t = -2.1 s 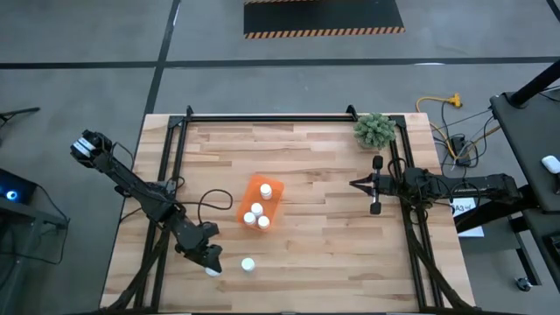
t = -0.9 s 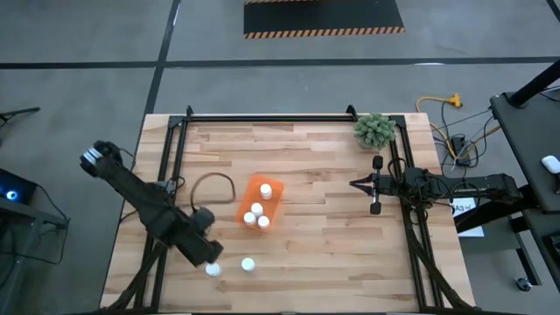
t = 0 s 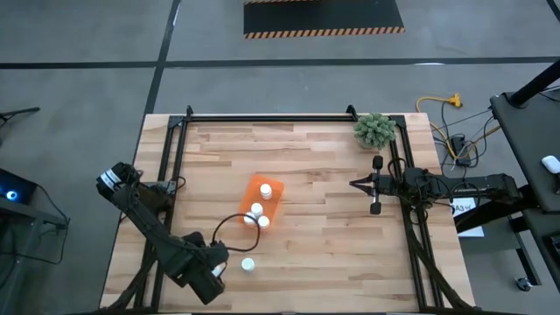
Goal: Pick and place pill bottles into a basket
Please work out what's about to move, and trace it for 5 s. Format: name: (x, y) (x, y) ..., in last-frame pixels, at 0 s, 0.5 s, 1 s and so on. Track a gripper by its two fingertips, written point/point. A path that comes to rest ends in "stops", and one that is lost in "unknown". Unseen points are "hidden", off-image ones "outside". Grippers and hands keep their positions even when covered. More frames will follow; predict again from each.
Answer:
white pill bottle: (213, 270) (213, 270) (213, 270) (213, 270) (216, 270) (218, 268) hidden hidden (257, 190) stops
robot's left gripper: (207, 256)/(216, 279) (207, 255)/(215, 277) (207, 257)/(215, 279) (207, 256)/(214, 278) (211, 263)/(214, 276) (213, 261)/(215, 270) (223, 236)/(226, 244) (244, 199)/(247, 207) (249, 184)/(251, 191) stops

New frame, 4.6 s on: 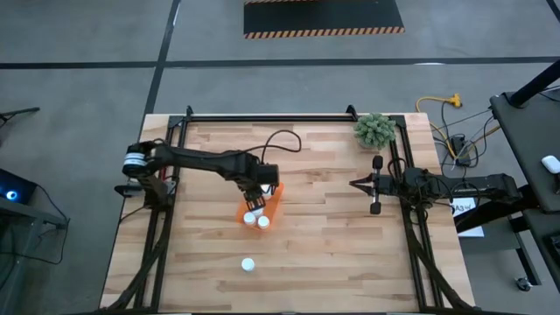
robot's left gripper: (251, 182)/(253, 189) (252, 184)/(254, 192) (250, 181)/(255, 195) (249, 186)/(254, 201) (251, 228)/(244, 246) (258, 249)/(247, 264) (255, 256)/(244, 270) (255, 256)/(244, 270) (254, 258)/(245, 269) (248, 265)/(247, 267) (248, 266)/(248, 266)

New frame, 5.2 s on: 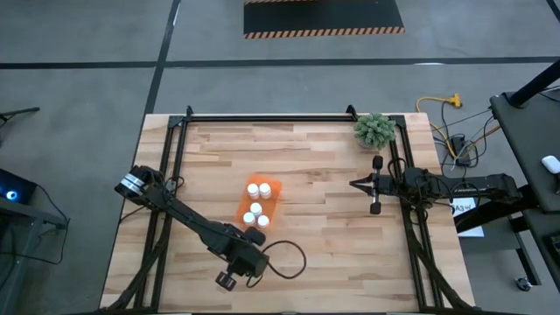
robot's left gripper: (248, 265)/(247, 267) (246, 258)/(245, 271) (240, 256)/(246, 267) (239, 257)/(249, 263) (270, 269)/(280, 272) (308, 270)/(314, 277) (300, 269)/(306, 278) (261, 246)/(272, 251) (249, 246)/(261, 250) (240, 247)/(252, 250) (241, 255)/(249, 258)

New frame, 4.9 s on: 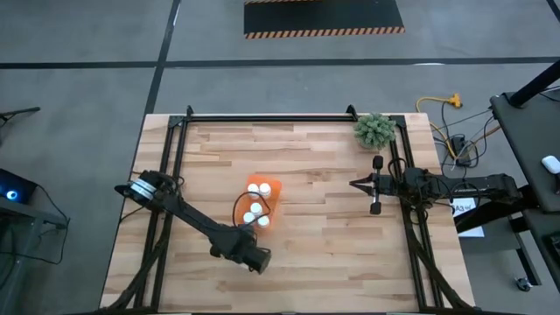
white pill bottle: (247, 262) (267, 256) (287, 251) (307, 240) (301, 238) (297, 233) (310, 207) (315, 196) (315, 192) (312, 174) (295, 142)
robot's left gripper: (240, 255)/(251, 258) (257, 248)/(265, 252) (286, 245)/(292, 252) (315, 230)/(319, 241) (302, 226)/(300, 238) (301, 231)/(299, 244) (314, 199)/(313, 212) (319, 185)/(319, 198) (318, 181)/(319, 194) (313, 163)/(315, 175) (300, 127)/(301, 138)
robot's right gripper: (349, 183)/(349, 183) (349, 183)/(349, 183) (349, 183)/(349, 183) (349, 183)/(349, 183) (349, 183)/(349, 183) (349, 183)/(349, 183) (352, 181)/(352, 181) (361, 185)/(361, 185) (347, 184)/(347, 184) (335, 174)/(335, 174) (327, 156)/(328, 155)

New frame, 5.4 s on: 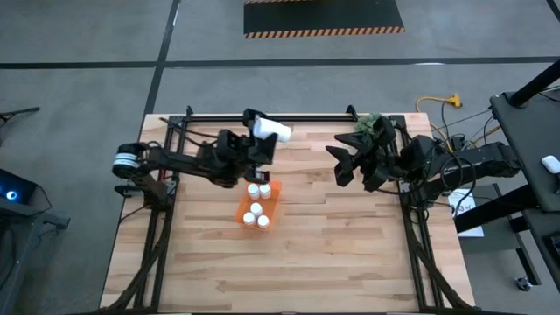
robot's right gripper: (327, 146)/(334, 137) (306, 140)/(317, 125) (293, 133)/(303, 117) (294, 136)/(305, 120) (293, 138)/(302, 121) (285, 137)/(293, 119) (283, 139)/(289, 119) (288, 142)/(286, 119) (287, 145)/(284, 123) (287, 146)/(284, 126) (282, 148)/(278, 128)

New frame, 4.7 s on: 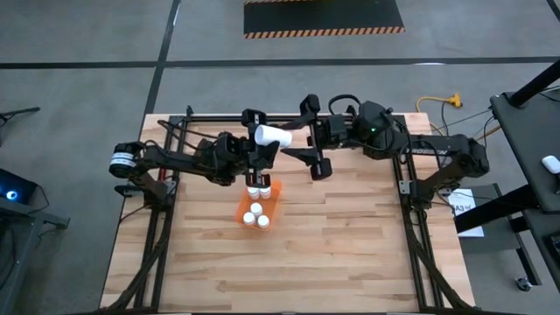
white pill bottle: (273, 136) (273, 136) (272, 136) (277, 135) (285, 137) (282, 155) (279, 160) (275, 166) hidden hidden hidden
robot's left gripper: (274, 124)/(275, 137) (274, 125)/(275, 137) (273, 127)/(275, 139) (275, 128)/(276, 151) (258, 130)/(260, 152) (239, 137)/(240, 157) (235, 140)/(235, 158) (226, 139)/(224, 155) (222, 140)/(219, 156) (216, 140)/(213, 156) (216, 140)/(213, 156)
robot's right gripper: (282, 148)/(279, 128) (281, 147)/(279, 129) (280, 141)/(279, 129) (282, 140)/(280, 128) (293, 144)/(292, 131) (290, 152)/(289, 141) (287, 164)/(284, 154) (281, 169)/(278, 160) (279, 182)/(274, 176) (279, 194)/(272, 189) (277, 197)/(270, 192)

